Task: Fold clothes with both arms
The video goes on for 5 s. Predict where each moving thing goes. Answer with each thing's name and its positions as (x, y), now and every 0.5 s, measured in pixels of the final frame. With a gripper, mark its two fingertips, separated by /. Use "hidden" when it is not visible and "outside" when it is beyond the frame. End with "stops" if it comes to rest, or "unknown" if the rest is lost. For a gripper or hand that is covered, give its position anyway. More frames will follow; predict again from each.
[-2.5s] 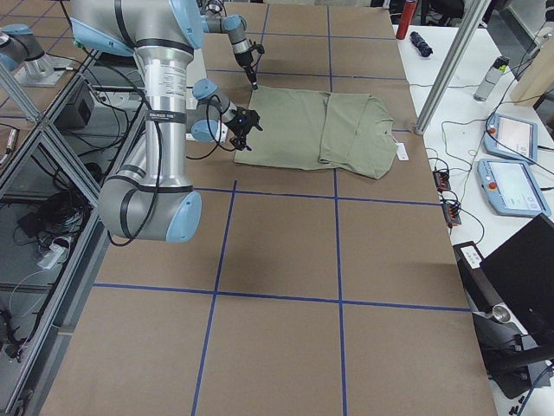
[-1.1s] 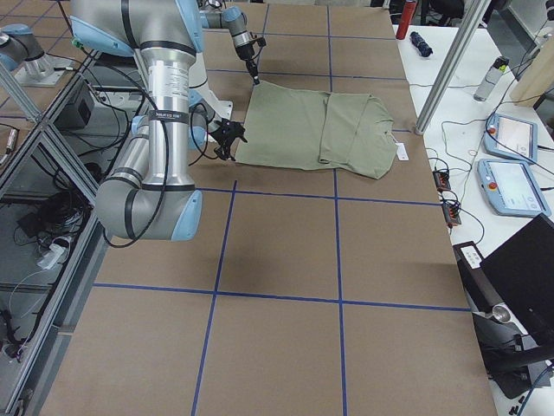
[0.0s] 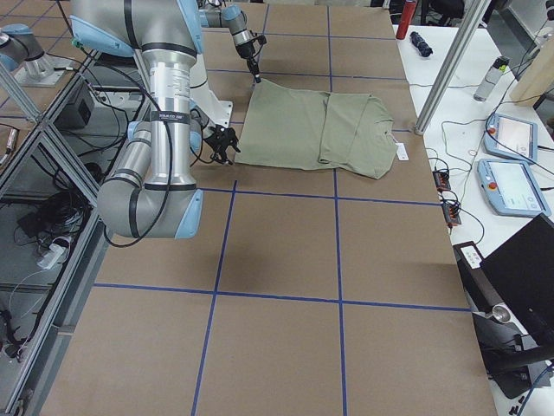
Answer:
olive green shirt: (317, 129) (317, 129) (317, 129) (311, 125) (299, 118) (308, 121) (318, 124) (321, 126) (325, 129) stops
robot's left gripper: (259, 84)/(259, 84) (259, 84)/(260, 84) (259, 84)/(260, 84) (258, 76)/(258, 76) (247, 39)/(247, 39) (270, 45)/(269, 45) (300, 52)/(300, 52) (321, 66)/(321, 67) (337, 80)/(337, 80) (347, 83)/(347, 83) (349, 87)/(349, 87)
robot's right gripper: (239, 153)/(232, 164) (239, 154)/(233, 163) (237, 160)/(237, 160) (234, 149)/(234, 149) (232, 116)/(232, 116) (258, 103)/(258, 103) (301, 116)/(301, 116) (334, 127)/(334, 127) (359, 145)/(359, 145) (364, 151)/(364, 151) (364, 158)/(364, 159)

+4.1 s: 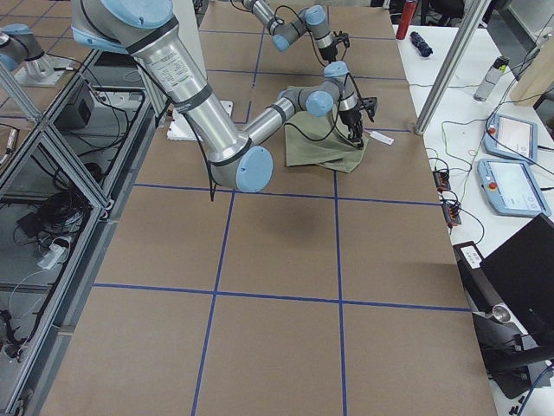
robot's left gripper: (340, 81)/(340, 81) (348, 84)/(348, 84) (349, 87)/(349, 88) (345, 78)/(344, 84) (320, 66)/(317, 72) (299, 78)/(300, 81) (295, 88)/(297, 89) (295, 90)/(297, 92) (296, 91)/(296, 91) (302, 85)/(302, 85) (323, 71)/(323, 71)
robot's right gripper: (361, 147)/(361, 147) (364, 152)/(364, 153) (363, 159)/(363, 159) (362, 147)/(361, 154) (359, 135)/(359, 150) stops

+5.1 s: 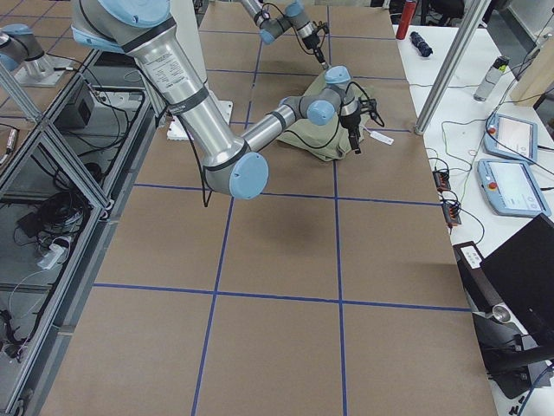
olive green shirt: (324, 119) (338, 112) (352, 105) (358, 102) (358, 102) (358, 102) (358, 102) (358, 102) (357, 103) (354, 104) (347, 108)
robot's left gripper: (327, 70)/(327, 70) (362, 66)/(362, 66) (379, 64)/(379, 64) (374, 53)/(371, 60) (362, 51)/(359, 57) (358, 56)/(355, 61) stops
robot's right gripper: (358, 138)/(358, 153) (358, 138)/(358, 153) (357, 135)/(358, 150) (358, 125)/(355, 141) (356, 114)/(350, 126) (350, 120)/(346, 130) (346, 124)/(342, 133) (344, 127)/(341, 135) (343, 129)/(342, 134) (342, 126)/(342, 126) (320, 131)/(320, 131)

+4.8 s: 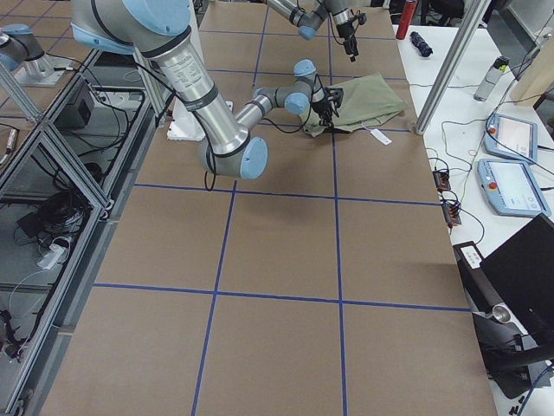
olive green shirt: (352, 105) (339, 113) (325, 122) (315, 128) stops
robot's right gripper: (332, 128)/(332, 128) (299, 134)/(299, 135) (279, 142)/(279, 143) (279, 136)/(278, 146) (280, 128)/(282, 140) (276, 135)/(279, 145) (274, 139)/(278, 148) (280, 147)/(283, 152) (286, 151)/(286, 151) (285, 144)/(285, 145) (295, 130)/(295, 139)

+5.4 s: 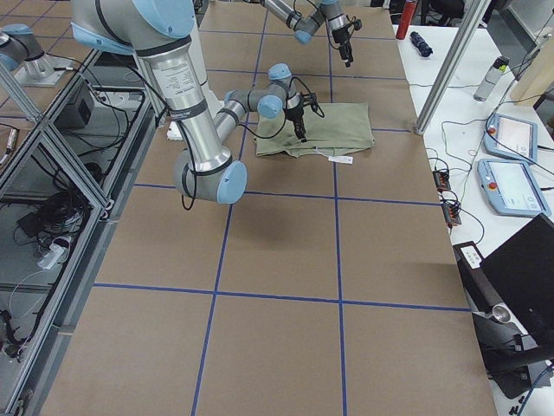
robot's left gripper: (351, 64)/(348, 68) (350, 64)/(347, 69) (350, 64)/(347, 69) (350, 64)/(347, 69) (350, 64)/(347, 69) (348, 64)/(346, 67) (318, 69)/(317, 69) (282, 79)/(284, 77) (269, 96)/(274, 95) (265, 102)/(270, 101) (260, 104)/(265, 103)
robot's right gripper: (304, 134)/(304, 142) (305, 140)/(306, 147) (304, 142)/(305, 144) (303, 146)/(303, 146) (301, 152)/(301, 155) (309, 132)/(310, 147) (303, 125)/(298, 144) (286, 122)/(279, 142) (282, 122)/(274, 142) stops

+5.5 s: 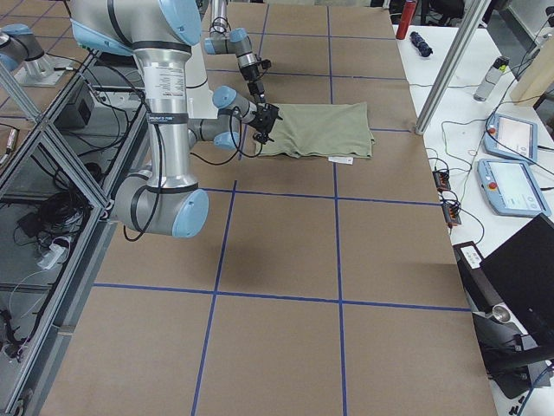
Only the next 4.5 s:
robot's right gripper: (281, 121)/(274, 141) (281, 121)/(273, 141) (281, 121)/(273, 141) (280, 121)/(272, 141) (278, 121)/(269, 140) (273, 128)/(263, 142) (269, 135)/(259, 147) (265, 137)/(255, 149) (266, 139)/(257, 150) (268, 138)/(262, 146)

